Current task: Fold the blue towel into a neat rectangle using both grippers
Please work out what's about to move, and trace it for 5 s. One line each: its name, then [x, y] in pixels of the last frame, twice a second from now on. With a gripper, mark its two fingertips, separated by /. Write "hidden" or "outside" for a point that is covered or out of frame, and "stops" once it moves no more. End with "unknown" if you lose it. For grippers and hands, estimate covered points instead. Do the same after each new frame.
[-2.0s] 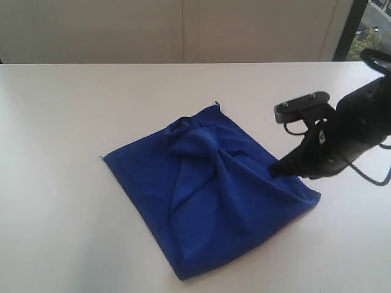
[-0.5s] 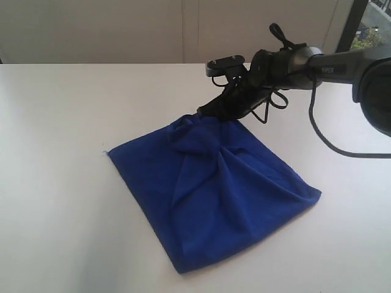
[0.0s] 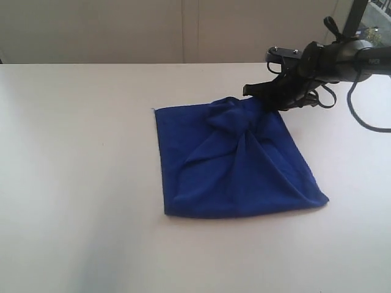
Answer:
blue towel: [233, 163] [236, 161] [236, 161] [236, 161] [232, 161] [216, 162] stops
robot's left gripper: outside outside outside outside outside outside outside outside outside outside [16, 121]/[19, 121]
robot's right gripper: [265, 111]/[265, 111] [267, 101]/[268, 101] [181, 143]/[181, 143] [164, 155]/[164, 155] [166, 156]/[167, 156] [141, 156]/[141, 156] [158, 118]/[158, 118] [266, 125]/[266, 125] [279, 124]/[279, 124] [268, 110]/[269, 110] [259, 109]/[259, 109]

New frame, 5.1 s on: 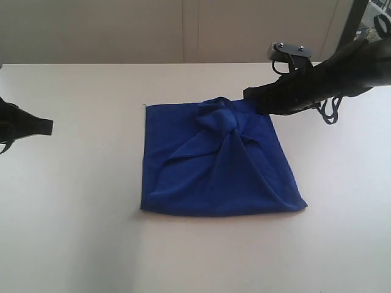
robot's left gripper: [26, 124]/[29, 124] [33, 128]/[36, 128] [33, 128]/[36, 128] [37, 128]/[39, 129] [102, 121]/[104, 122] [115, 131]/[117, 132] [116, 129]/[118, 129] stops
robot's right gripper: [256, 111]/[256, 111] [221, 124]/[221, 124] [188, 122]/[188, 121] [218, 97]/[218, 97] [249, 111]/[254, 112] [247, 111]/[259, 113] [242, 109]/[254, 111] [237, 113]/[248, 115] [239, 108]/[248, 109] [239, 113]/[248, 115] [241, 111]/[245, 111]

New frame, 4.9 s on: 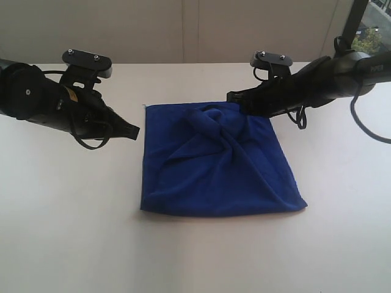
robot's left gripper: [117, 127]/[119, 128] [117, 127]/[119, 128] [125, 134]/[127, 134] [156, 128]/[158, 128] [184, 126]/[185, 127] [218, 127]/[219, 128] [236, 131]/[238, 132] [241, 144]/[242, 146] [208, 126]/[210, 127] [203, 125]/[204, 126] [209, 97]/[211, 98]
robot's right gripper: [240, 110]/[246, 111] [246, 108]/[246, 108] [248, 89]/[248, 89] [228, 112]/[228, 112] [248, 99]/[249, 99] [257, 100]/[257, 100] [269, 97]/[269, 97] [269, 97]/[269, 97] [270, 102]/[270, 102] [270, 110]/[270, 110] [270, 110]/[270, 110]

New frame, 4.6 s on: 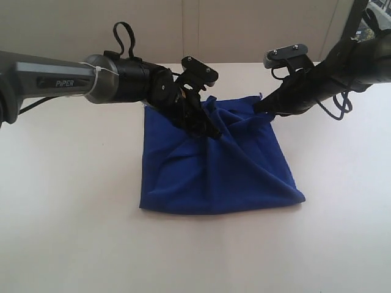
blue towel: [216, 158] [216, 158] [216, 158] [216, 158] [216, 158] [216, 156] [218, 152] [224, 151] [231, 154] [233, 163] [233, 169]
robot's left gripper: [203, 123]/[205, 124] [203, 99]/[210, 102] [197, 100]/[218, 110] [202, 106]/[214, 112] [205, 106]/[207, 107] [187, 82]/[189, 83] [157, 90]/[160, 91] [177, 101]/[180, 103] [138, 135]/[141, 138] [106, 117]/[109, 120] [111, 121]/[115, 124]
robot's right gripper: [270, 111]/[270, 111] [270, 110]/[270, 110] [270, 110]/[270, 110] [270, 110]/[270, 110] [270, 110]/[270, 110] [273, 91]/[273, 91] [293, 66]/[293, 66] [323, 63]/[324, 63] [365, 62]/[365, 62] [376, 64]/[376, 63] [373, 58]/[374, 58]

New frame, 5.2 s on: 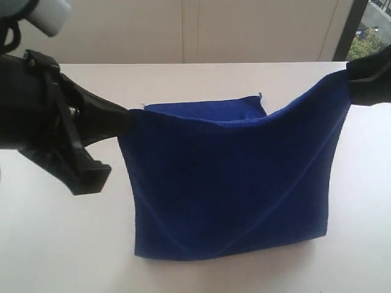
blue towel: [233, 171] [228, 168] [224, 166] [221, 159] [219, 148] [218, 145] [217, 146] [216, 147] [216, 149] stops
robot's left gripper: [128, 115]/[131, 117] [134, 93]/[137, 94] [139, 106]/[142, 107] [140, 79]/[142, 79] [143, 71]/[146, 71] [141, 85]/[144, 86] [140, 72]/[143, 73] [140, 74]/[143, 75] [140, 83]/[142, 83] [140, 92]/[142, 92] [143, 91]/[146, 91]
robot's right gripper: [354, 66]/[355, 66] [336, 69]/[336, 69] [307, 85]/[307, 85] [296, 70]/[296, 70] [296, 52]/[296, 52] [289, 69]/[289, 69] [287, 58]/[288, 58] [284, 68]/[285, 68] [280, 72]/[281, 72] [275, 78]/[275, 78] [274, 80]/[274, 80]

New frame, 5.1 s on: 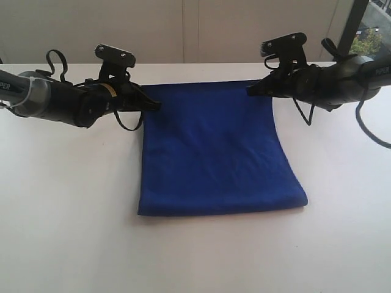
robot's left gripper: [143, 91]/[146, 91] [130, 89]/[146, 92] [126, 100]/[128, 100] [103, 101]/[105, 102] [86, 150]/[88, 150] [82, 144]/[84, 144] [104, 116]/[106, 116] [130, 99]/[132, 99] [141, 101]/[143, 101] [147, 69]/[148, 69] [156, 90]/[167, 91]
robot's right gripper: [274, 79]/[274, 79] [271, 78]/[289, 75] [269, 83]/[270, 83] [285, 96]/[285, 96] [308, 139]/[308, 139] [313, 136]/[313, 136] [307, 119]/[307, 119] [312, 114]/[312, 114] [311, 117]/[311, 117] stops

